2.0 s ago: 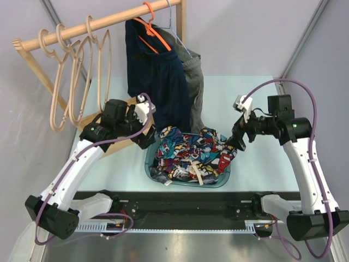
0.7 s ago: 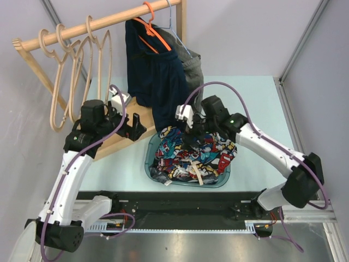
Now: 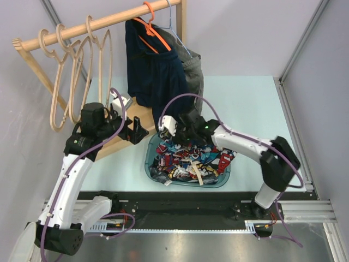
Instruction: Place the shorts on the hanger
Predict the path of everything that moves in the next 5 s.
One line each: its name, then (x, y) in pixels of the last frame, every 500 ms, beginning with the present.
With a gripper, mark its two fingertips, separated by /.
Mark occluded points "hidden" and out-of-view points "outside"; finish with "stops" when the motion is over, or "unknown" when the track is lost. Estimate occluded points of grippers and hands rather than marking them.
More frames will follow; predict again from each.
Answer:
colorful patterned shorts: (195, 155) (204, 137) (203, 114) (205, 135) (207, 157) (213, 161) (213, 161) (186, 132) (185, 149) (185, 153) (185, 153)
robot's left gripper: (133, 122)/(148, 131) (142, 115)/(155, 125) (164, 132)/(172, 147) (172, 133)/(180, 146) (175, 133)/(182, 141) (186, 135)/(194, 141) (195, 143)/(195, 143) (173, 103)/(173, 103) (195, 160)/(196, 170) (162, 137)/(166, 153) (158, 145)/(163, 161)
robot's right gripper: (174, 141)/(174, 141) (203, 87)/(203, 87) (209, 58)/(209, 58) (208, 49)/(208, 49) (214, 134)/(214, 134) (238, 166)/(238, 166) (241, 167)/(241, 167) (208, 136)/(211, 128) (223, 151)/(231, 134) (200, 158)/(202, 144) (190, 155)/(192, 147)

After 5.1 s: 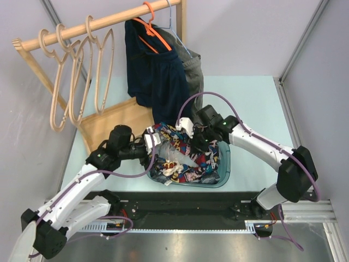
colorful patterned shorts: (185, 153) (185, 153) (185, 154) (185, 154) (184, 152) (187, 149) (190, 148) (188, 150) stops
robot's left gripper: (159, 145)/(164, 161) (174, 131)/(179, 149) (183, 130)/(187, 146) (189, 132)/(189, 132) (195, 118)/(195, 118) (195, 118)/(195, 118) (176, 119)/(179, 128) (186, 138)/(187, 149) (186, 129)/(190, 144) (193, 139)/(193, 139) (197, 135)/(197, 135)
robot's right gripper: (192, 152)/(192, 149) (194, 143)/(194, 143) (191, 143)/(191, 143) (193, 141)/(195, 135) (199, 145)/(204, 123) (195, 130)/(198, 122) (206, 121)/(206, 121) (202, 128)/(202, 128) (201, 132)/(201, 132) (197, 137)/(198, 134) (195, 146)/(200, 124)

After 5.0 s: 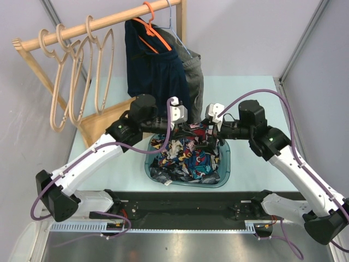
colorful patterned shorts: (187, 150) (188, 151) (189, 151) (193, 148) (198, 120) (191, 108) (186, 127) (191, 154) (187, 155) stops
robot's left gripper: (197, 135)/(197, 135) (186, 133)/(186, 146) (158, 141)/(162, 159) (166, 144)/(166, 145) (154, 92)/(154, 92) (131, 59)/(131, 59) (150, 104)/(150, 104) (150, 155)/(151, 158) (149, 126)/(156, 143) (97, 57)/(121, 63) (95, 64)/(114, 65)
robot's right gripper: (195, 146)/(200, 124) (199, 138)/(199, 138) (214, 140)/(214, 139) (214, 133)/(214, 133) (229, 91)/(229, 91) (241, 56)/(241, 56) (217, 100)/(217, 100) (210, 154)/(211, 151) (214, 152)/(223, 131) (195, 120)/(208, 103) (194, 117)/(208, 101)

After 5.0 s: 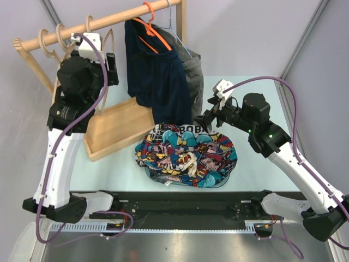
beige hanger: (102, 65) (104, 62) (103, 60) (113, 94) (138, 123) (163, 141) (182, 137) (200, 142) (206, 147) (209, 150) (208, 149)
robot's left gripper: (95, 64)/(114, 65) (104, 67)/(104, 67) (101, 62)/(101, 62) (101, 105)/(101, 105) (122, 146)/(122, 146) (144, 143)/(144, 143) (155, 134)/(156, 143) (155, 139)/(156, 148) (151, 151)/(151, 160) (152, 148)/(152, 157) (151, 150)/(151, 155)
robot's right gripper: (194, 117)/(208, 101) (194, 117)/(208, 100) (194, 116)/(207, 99) (191, 113)/(204, 95) (179, 129)/(186, 104) (176, 150)/(176, 128) (182, 134)/(182, 134) (212, 141)/(212, 141) (212, 145)/(212, 144) (212, 148)/(212, 148) (210, 147)/(210, 147)

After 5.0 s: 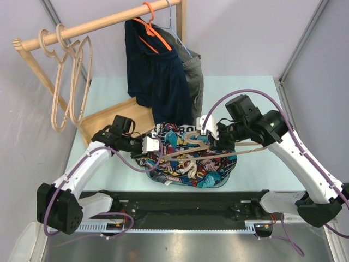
beige hanger: (208, 150) (203, 145) (195, 141) (193, 138) (187, 139) (187, 139) (186, 138) (184, 127) (182, 117) (181, 113) (181, 113)
robot's left gripper: (151, 149)/(151, 156) (151, 144)/(151, 144) (147, 137)/(147, 137) (147, 129)/(147, 129) (151, 126)/(151, 138) (145, 127)/(145, 141) (151, 137)/(151, 139) (151, 136)/(152, 137) (153, 130)/(153, 131) stops
robot's right gripper: (211, 148)/(211, 147) (204, 142)/(204, 142) (200, 138)/(200, 138) (198, 137)/(198, 136) (186, 137)/(187, 136) (186, 136)/(186, 136) (186, 135)/(186, 135) (211, 127)/(224, 109) (204, 145)/(210, 132) (191, 147)/(198, 134) (200, 145)/(202, 141)

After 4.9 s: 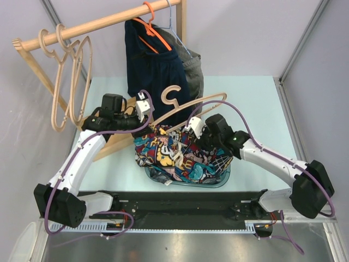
colorful patterned shorts: (183, 154) (184, 154) (186, 154) (188, 156) (188, 156) (189, 157) (190, 157) (191, 155) (188, 142) (180, 143) (166, 148)
beige hanger: (181, 112) (181, 118) (181, 125) (180, 132) (180, 136) (185, 140) (188, 148) (188, 146) (189, 116) (173, 118) (142, 130)
robot's left gripper: (153, 130)/(154, 131) (150, 131)/(151, 133) (147, 137)/(147, 139) (146, 144)/(146, 145) (146, 146)/(146, 147) (149, 150)/(148, 151) (150, 147)/(149, 149) (148, 147)/(148, 149) (157, 120)/(157, 122) (142, 133)/(142, 135) (117, 154)/(119, 156)
robot's right gripper: (198, 146)/(202, 139) (217, 136)/(217, 136) (240, 133)/(240, 133) (242, 134)/(242, 134) (242, 138)/(242, 138) (240, 140)/(240, 140) (237, 152)/(237, 152) (237, 157)/(243, 140) (217, 126)/(224, 107) (218, 103)/(233, 84) (222, 99)/(238, 81)

